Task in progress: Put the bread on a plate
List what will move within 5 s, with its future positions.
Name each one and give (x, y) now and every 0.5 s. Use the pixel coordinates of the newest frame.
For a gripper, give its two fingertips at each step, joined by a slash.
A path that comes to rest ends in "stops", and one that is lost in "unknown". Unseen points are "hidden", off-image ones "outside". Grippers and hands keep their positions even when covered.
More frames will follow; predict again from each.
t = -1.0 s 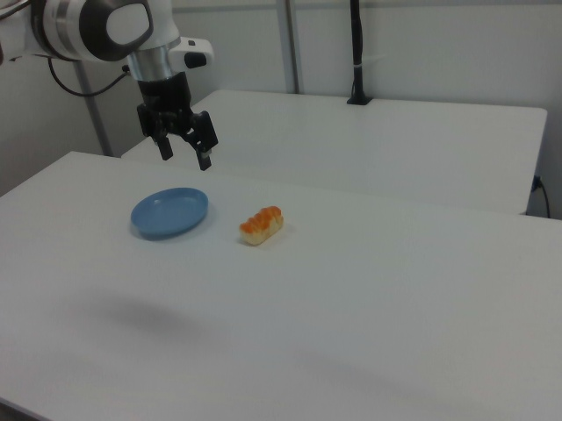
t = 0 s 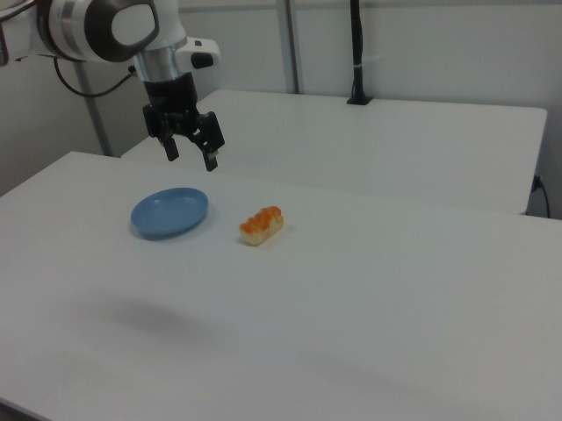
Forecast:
orange-topped bread roll: (262, 225) (262, 225) (262, 225) (262, 225) (262, 222) (263, 218) (201, 184) (168, 203) (165, 206) stops
gripper: (213, 168)/(178, 160) (230, 160)/(196, 152) (265, 176)/(235, 165) (272, 208)/(245, 196) (270, 231)/(246, 222) (264, 225)/(256, 222) (205, 189)/(197, 187) (167, 207)/(155, 204) (177, 200)/(150, 192) (186, 182)/(159, 175) (213, 184)/(180, 178)

